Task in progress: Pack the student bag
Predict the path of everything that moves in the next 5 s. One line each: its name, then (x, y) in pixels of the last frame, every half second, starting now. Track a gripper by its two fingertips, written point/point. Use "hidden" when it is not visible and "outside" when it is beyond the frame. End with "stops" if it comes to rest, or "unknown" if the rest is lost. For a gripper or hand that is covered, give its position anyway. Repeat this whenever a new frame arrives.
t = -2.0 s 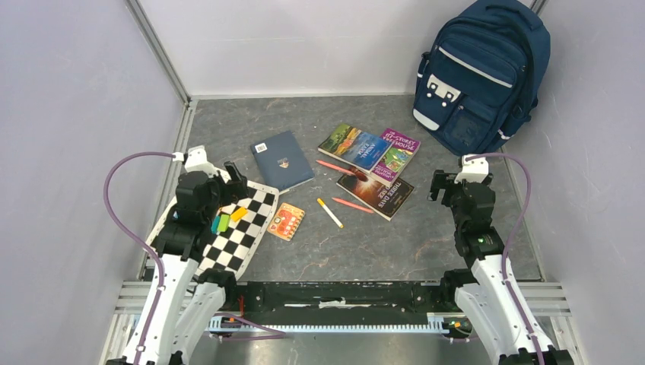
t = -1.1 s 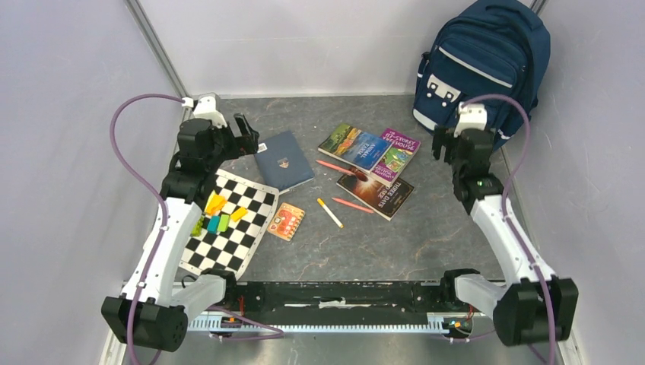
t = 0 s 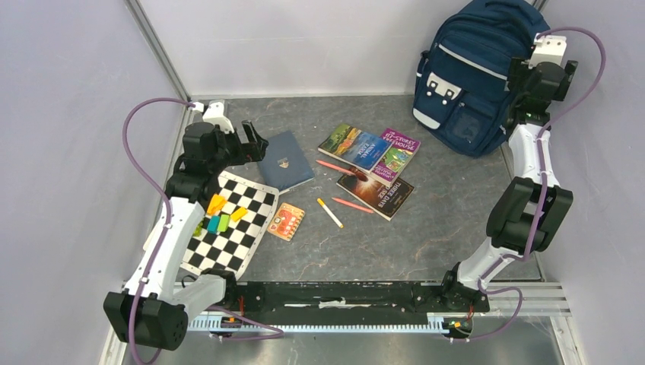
navy blue backpack: (480, 77) (464, 75) (446, 74) (444, 90) (455, 116) (456, 128) (444, 120) (442, 124) (444, 125) (424, 115) (390, 142)
robot's left gripper: (239, 145)/(266, 142) (241, 146)/(267, 143) (242, 147)/(268, 144) (247, 146)/(272, 144) (285, 147)/(309, 153) (366, 132)/(382, 150) (376, 133)/(395, 150) (363, 122)/(384, 139) (384, 119)/(386, 121) (382, 96)/(382, 96) (346, 130)/(346, 130)
robot's right gripper: (523, 74)/(558, 77) (527, 70)/(527, 70) (488, 73)/(488, 73) (470, 61)/(470, 61) (484, 59)/(484, 59) (489, 75)/(489, 75) (488, 77)/(488, 77) (487, 80)/(487, 80) (486, 82)/(486, 82) (500, 73)/(500, 73) (438, 110)/(438, 110)

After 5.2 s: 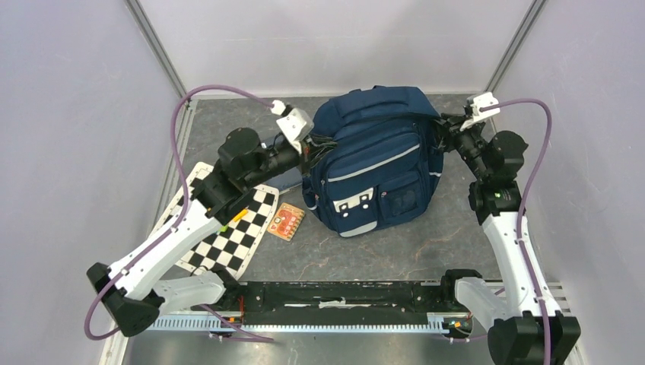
navy blue backpack: (374, 159) (369, 162) (361, 158) (357, 157) (359, 162) (360, 165) (366, 162) (374, 162) (379, 165) (383, 167) (385, 167)
robot's left gripper: (335, 140)/(335, 140) (326, 140)/(326, 140) (317, 122)/(317, 122) (330, 131)/(330, 131) (334, 142)/(334, 142) (335, 149)/(335, 149) (305, 153)/(327, 180) (273, 186)/(299, 197) (286, 195)/(304, 203) (301, 202)/(315, 211) (315, 208)/(326, 217)
robot's right gripper: (432, 117)/(442, 114) (431, 137)/(462, 133) (423, 140)/(452, 126) (424, 113)/(445, 114) (387, 117)/(404, 122) (396, 111)/(423, 108) (419, 105)/(419, 105) (429, 104)/(429, 104) (429, 104)/(429, 104) (433, 103)/(433, 103) (434, 102)/(434, 102)

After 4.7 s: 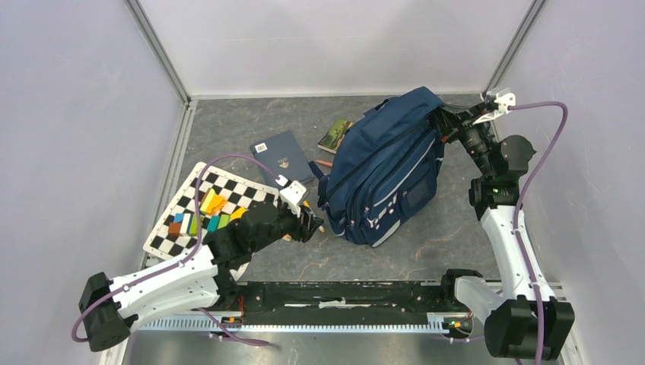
robot's left gripper: (309, 208)/(322, 219) (320, 206)/(330, 215) (332, 209)/(332, 209) (323, 209)/(323, 209) (321, 201)/(321, 201) (324, 201)/(324, 201) (323, 199)/(325, 200) (319, 195)/(319, 195) (324, 182)/(324, 182) (320, 181)/(320, 181) (316, 182)/(316, 182)
robot's right gripper: (433, 102)/(433, 102) (435, 102)/(435, 102) (436, 102)/(436, 102) (437, 104)/(437, 104) (439, 106)/(439, 106) (439, 107)/(439, 107) (439, 107)/(439, 107) (442, 107)/(442, 107) (449, 106)/(449, 106) (453, 111)/(453, 111) (452, 116)/(452, 116)

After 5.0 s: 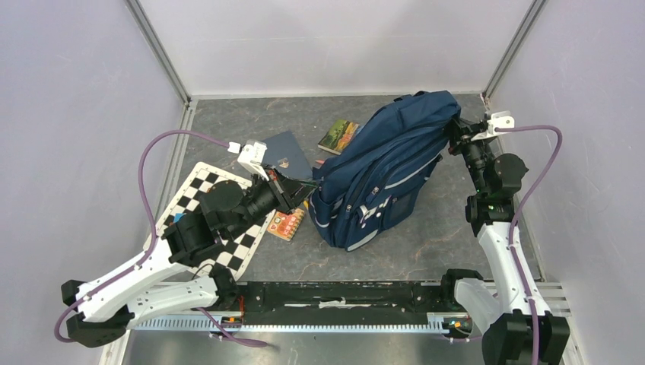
navy blue backpack: (381, 169) (390, 169) (377, 177) (370, 180) (366, 181) (367, 181) (365, 179) (367, 179) (372, 179) (379, 177) (385, 175)
robot's left gripper: (316, 181)/(316, 181) (334, 176)/(334, 176) (315, 189)/(315, 189) (308, 193)/(308, 193) (305, 195)/(305, 195) (310, 196)/(310, 196) (299, 197)/(299, 197) (299, 195)/(299, 195) (310, 190)/(310, 190) (317, 187)/(317, 187) (341, 174)/(341, 174)
robot's right gripper: (451, 115)/(451, 115) (462, 125)/(462, 125) (440, 136)/(472, 138) (426, 154)/(443, 159) (424, 153)/(435, 162) (422, 144)/(439, 149) (422, 128)/(425, 127) (430, 128)/(430, 128) (443, 128)/(444, 128) (439, 132)/(439, 132) (445, 132)/(445, 132)

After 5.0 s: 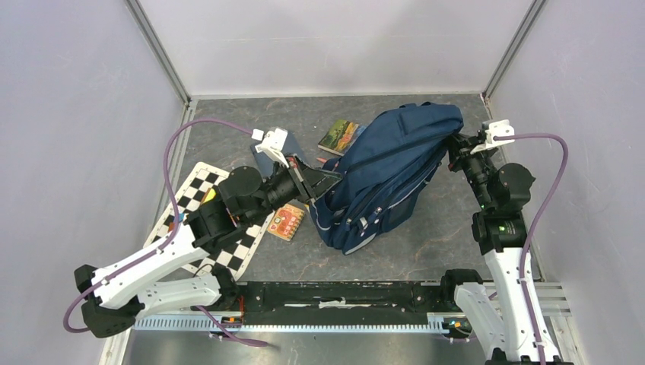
navy blue backpack: (385, 174) (374, 178) (365, 183) (361, 185) (365, 181) (372, 177) (375, 175) stops
robot's left gripper: (341, 174)/(341, 174) (324, 177)/(324, 177) (301, 195)/(301, 195) (292, 200)/(293, 201) (272, 194)/(295, 204) (294, 194)/(309, 208) (311, 208)/(321, 221) (321, 206)/(328, 215) (326, 203)/(332, 210) (337, 210)/(337, 211) (331, 213)/(331, 213)
robot's right gripper: (445, 132)/(445, 132) (439, 129)/(472, 123) (405, 161)/(427, 134) (406, 150)/(429, 117) (414, 124)/(414, 124) (411, 107)/(411, 107) (413, 105)/(413, 105) stops

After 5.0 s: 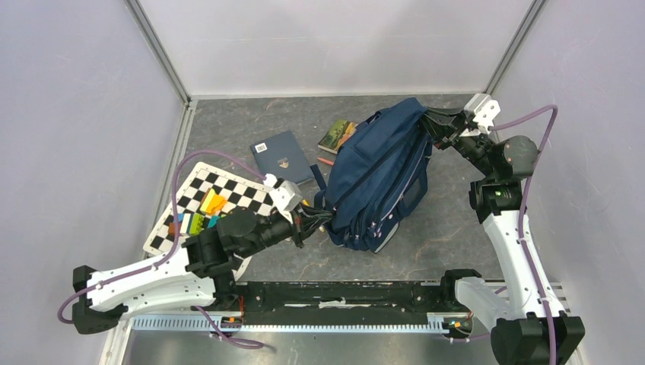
navy blue backpack: (378, 175) (379, 175) (376, 174) (377, 161) (375, 157) (372, 159) (371, 159) (372, 151) (371, 150) (361, 130) (321, 132)
robot's left gripper: (332, 213)/(332, 213) (320, 201)/(339, 219) (331, 148)/(361, 167) (358, 153)/(358, 153) (355, 153)/(355, 153) (349, 152)/(349, 152) (349, 152)/(349, 152) (349, 139)/(349, 139) (350, 137)/(350, 137) (356, 127)/(356, 127) (315, 117)/(315, 117)
robot's right gripper: (416, 106)/(416, 106) (420, 106)/(420, 105) (417, 101)/(417, 101) (395, 78)/(395, 78) (387, 85)/(414, 70) (431, 133)/(466, 127) (396, 185)/(412, 177) (389, 175)/(407, 166) (382, 135)/(402, 129) (379, 112)/(379, 112) (344, 89)/(344, 89)

